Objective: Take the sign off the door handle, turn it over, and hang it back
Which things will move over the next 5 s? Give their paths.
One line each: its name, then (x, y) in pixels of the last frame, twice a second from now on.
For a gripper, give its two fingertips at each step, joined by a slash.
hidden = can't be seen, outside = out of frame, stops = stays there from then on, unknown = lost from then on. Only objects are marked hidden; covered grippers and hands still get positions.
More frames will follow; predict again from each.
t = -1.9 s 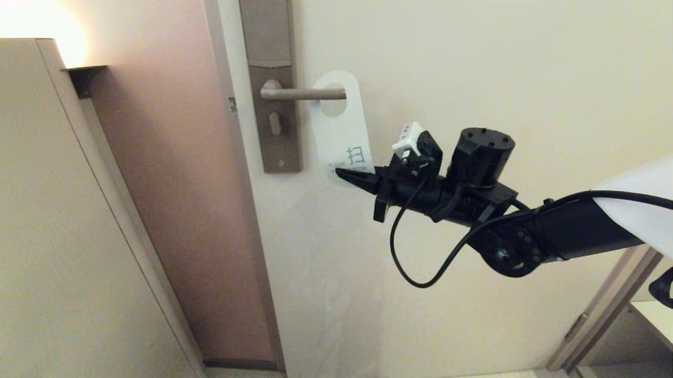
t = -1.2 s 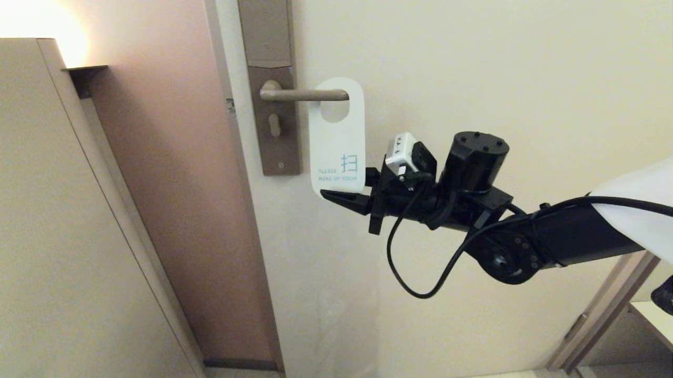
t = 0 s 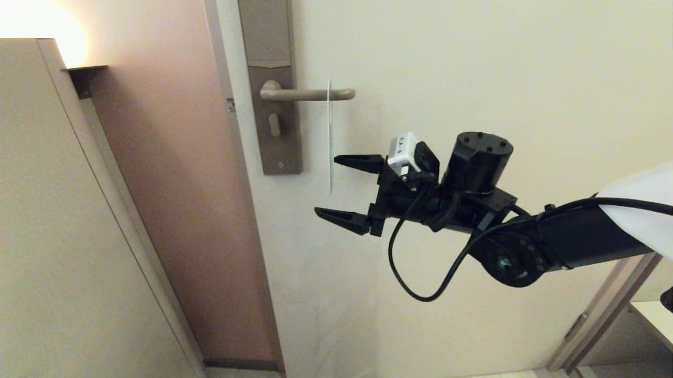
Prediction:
robot's right gripper: (316, 208)/(336, 157) (328, 197)/(351, 149) (352, 174)/(371, 140) (362, 155)/(362, 154) (348, 142)/(348, 142) (325, 134)/(326, 133) (297, 128)/(297, 127) (294, 128)/(294, 127) (301, 112)/(302, 111) (310, 86)/(311, 85) (331, 97)/(332, 96)

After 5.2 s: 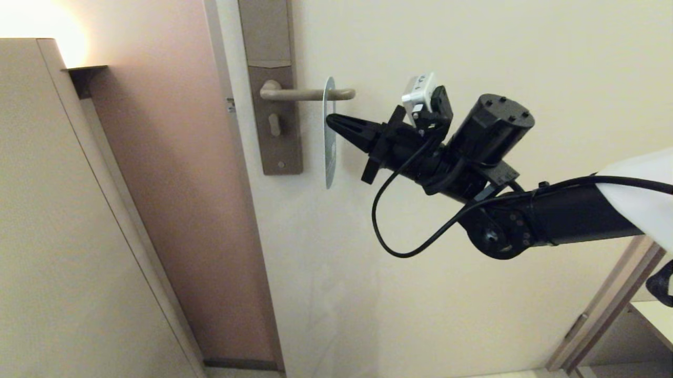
blue and white door sign: (330, 132) (321, 133) (311, 133) (303, 133) (289, 134) (276, 136) (275, 135) (273, 134) (273, 133) stops
robot's right gripper: (328, 116)/(329, 115) (321, 127)/(321, 126) (309, 119)/(310, 118) (285, 130)/(286, 129) (285, 127)/(285, 126) (285, 134)/(286, 133) (281, 129)/(282, 128) (258, 137)/(259, 136) (257, 148)/(258, 147) (261, 149)/(262, 149) (268, 135)/(268, 134)

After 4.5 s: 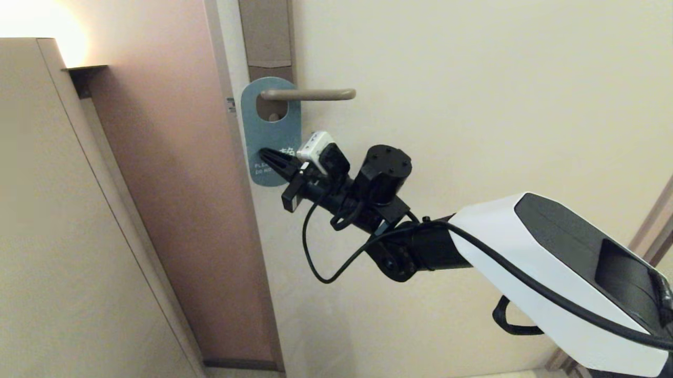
robot's right gripper: (261, 150)/(262, 149) (267, 135)/(268, 134) (274, 137)/(275, 136) (280, 145)/(280, 144) (295, 155)/(296, 155) (353, 144)/(354, 144) (455, 152)/(456, 152) (557, 188)/(558, 187) (608, 270)/(609, 270) (657, 335)/(658, 335) outside

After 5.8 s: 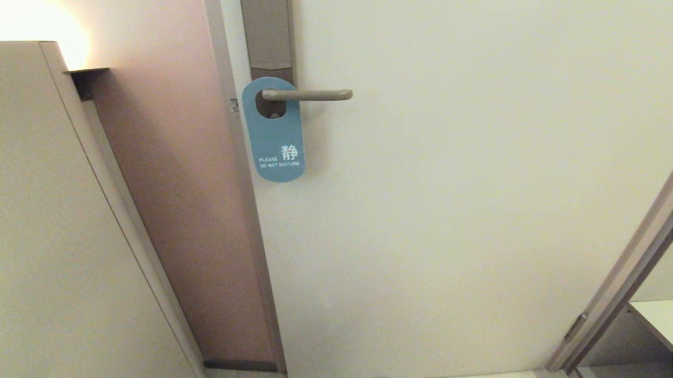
robot's left gripper: outside outside outside outside outside outside (6, 287)/(7, 287) (106, 195)/(107, 195) (162, 186)/(163, 186) (195, 173)/(195, 173) (217, 166)/(218, 166)

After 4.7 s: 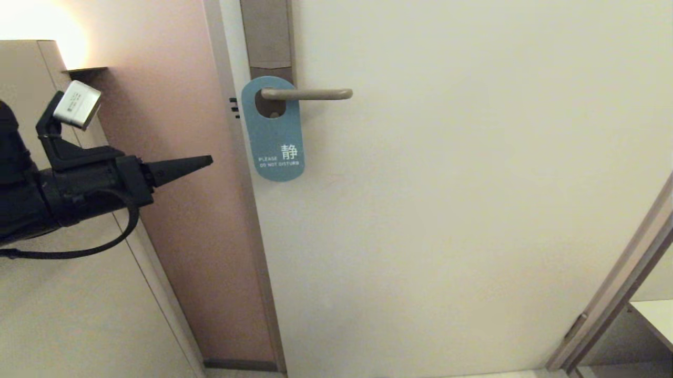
robot's left gripper: (208, 166)/(209, 166) (221, 164)/(221, 164) (227, 166)/(227, 166) (224, 166)/(232, 167) (223, 144)/(235, 149) (229, 140)/(241, 149) (236, 152)/(250, 161) (248, 149)/(262, 159) (255, 146)/(269, 156) (266, 146)/(280, 158) (273, 145)/(286, 157)

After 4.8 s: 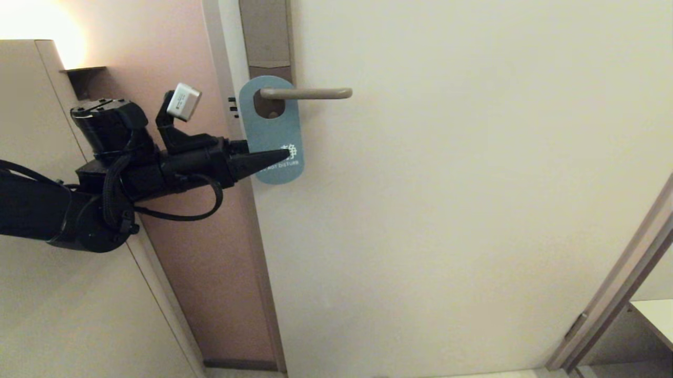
robot's left gripper: (273, 145)/(287, 157) (273, 139)/(287, 150) (276, 134)/(290, 145) (284, 131)/(298, 141) (283, 135)/(297, 146) (283, 140)/(297, 151) (287, 142)/(302, 153) (294, 144)/(309, 156) (296, 144)/(303, 149) (297, 143)/(299, 144) (293, 142)/(296, 144)

